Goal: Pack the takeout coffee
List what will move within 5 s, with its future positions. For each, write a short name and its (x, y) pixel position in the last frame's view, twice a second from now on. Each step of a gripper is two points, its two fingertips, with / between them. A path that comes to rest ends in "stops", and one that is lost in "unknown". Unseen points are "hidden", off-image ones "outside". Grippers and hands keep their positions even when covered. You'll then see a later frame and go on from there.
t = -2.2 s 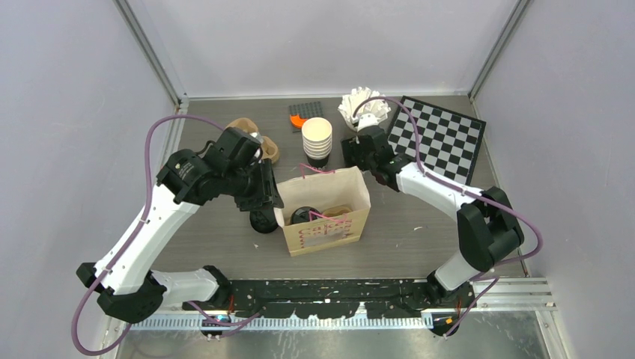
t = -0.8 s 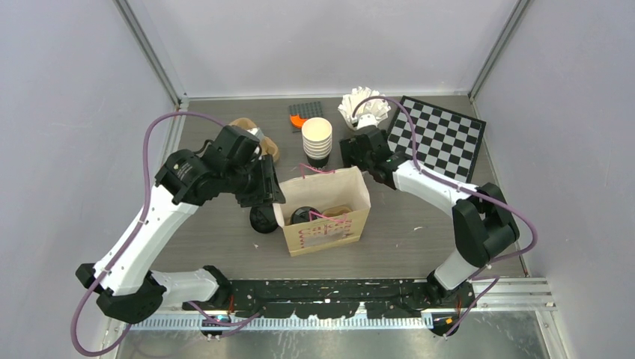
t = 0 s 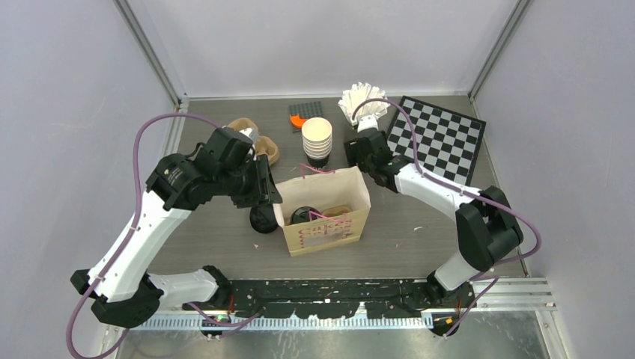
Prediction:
white coffee cup with black lid: (358, 159) (358, 159) (358, 159) (358, 159) (358, 159) (358, 159) (375, 179) (388, 196) (393, 208) stops
robot's right gripper: (355, 161)/(376, 155) (358, 171)/(384, 163) (345, 155)/(371, 148) (348, 153)/(374, 146) (352, 149)/(375, 144) (350, 150)/(373, 145) (361, 161)/(384, 157) (384, 192)/(409, 189) (386, 201)/(413, 199) (383, 191)/(414, 190) (387, 196)/(417, 197)

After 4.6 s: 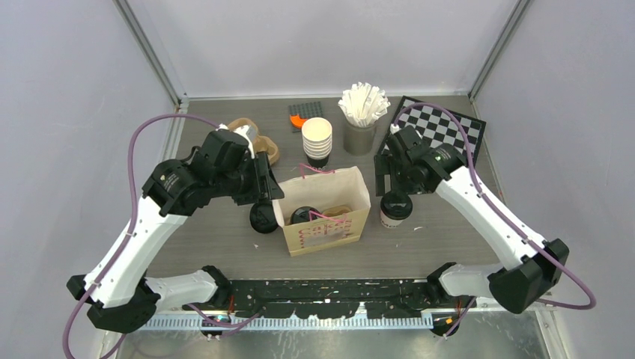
white coffee cup with black lid: (394, 210) (394, 210) (394, 210) (394, 210) (394, 210) (394, 210) (395, 210) (400, 186) (401, 159) (389, 162) (369, 173)
robot's left gripper: (268, 196)/(282, 193) (267, 195)/(282, 192) (267, 195)/(282, 192) (265, 195)/(281, 192) (265, 195)/(281, 192) (265, 195)/(281, 192) (265, 195)/(280, 192) (264, 199)/(281, 196) (275, 202)/(285, 200) (292, 186)/(295, 186) (299, 170)/(308, 170)
robot's right gripper: (382, 193)/(413, 191) (387, 197)/(416, 198) (385, 202)/(414, 202) (384, 205)/(412, 204) (384, 203)/(412, 202) (384, 204)/(411, 202) (386, 204)/(412, 202) (389, 183)/(416, 180) (403, 150)/(434, 146) (395, 164)/(420, 153) (373, 175)/(395, 163)

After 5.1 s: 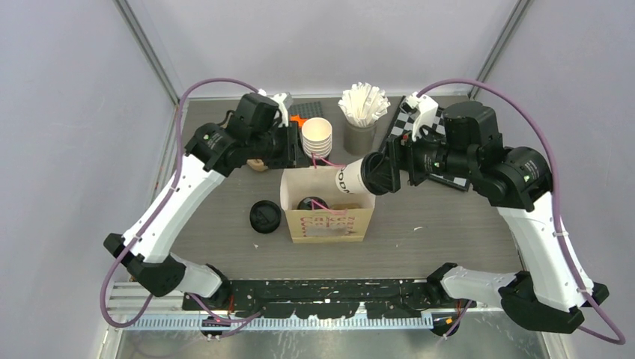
white coffee cup with black lid: (364, 176) (353, 185) (348, 187) (346, 187) (344, 185) hidden hidden hidden hidden hidden hidden
paper bag with pink handles: (327, 204) (327, 204) (327, 204) (332, 202) (340, 197) stops
black-lidded coffee cup: (313, 209) (313, 209) (313, 209) (316, 206) (323, 198) (326, 189) hidden hidden hidden hidden hidden
robot's left gripper: (298, 164)/(309, 164) (279, 178)/(291, 176) (278, 183)/(288, 182) (289, 180)/(291, 180) (305, 163)/(305, 163) (304, 162)/(314, 162) (289, 188)/(302, 187) (290, 201)/(303, 199) (294, 195)/(303, 196) (296, 202)/(296, 202) (302, 190)/(303, 191)
robot's right gripper: (370, 177)/(391, 164) (355, 189)/(376, 171) (349, 194)/(369, 171) (344, 196)/(361, 170) (344, 188)/(359, 160) (346, 194)/(359, 166) (345, 210)/(356, 181) (338, 217)/(348, 189) (339, 220)/(350, 192) (340, 215)/(353, 187) (338, 208)/(352, 180)

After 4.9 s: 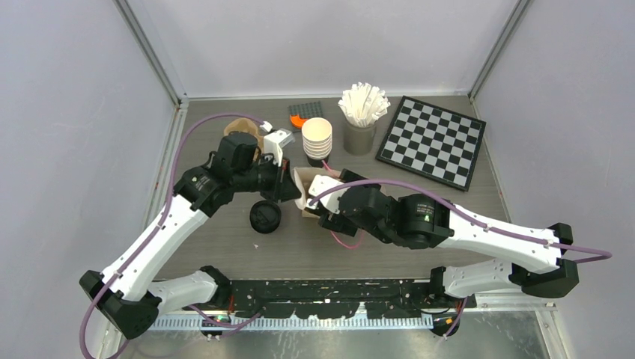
robot's left gripper: (300, 193)/(301, 193) (304, 188)/(304, 189) (294, 198)/(302, 203) (292, 204)/(302, 207) (292, 202)/(301, 205) (294, 203)/(296, 203) stops
robot's right gripper: (338, 212)/(351, 184) (336, 209)/(350, 181) (334, 215)/(346, 186) (331, 213)/(342, 185) (329, 213)/(340, 184) (330, 212)/(341, 184) (328, 212)/(337, 183) (322, 211)/(330, 183) stops

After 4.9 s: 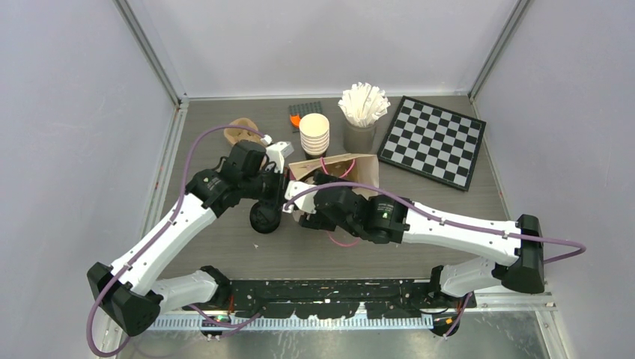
black-lidded coffee cup: (314, 183) (313, 190) (314, 192) (317, 192) stops
robot's right gripper: (320, 209)/(329, 182) (339, 204)/(349, 176) (354, 204)/(362, 175) (352, 217)/(359, 188) (351, 217)/(358, 188) (349, 216)/(356, 187) (351, 212)/(357, 184) (357, 210)/(360, 182) stops

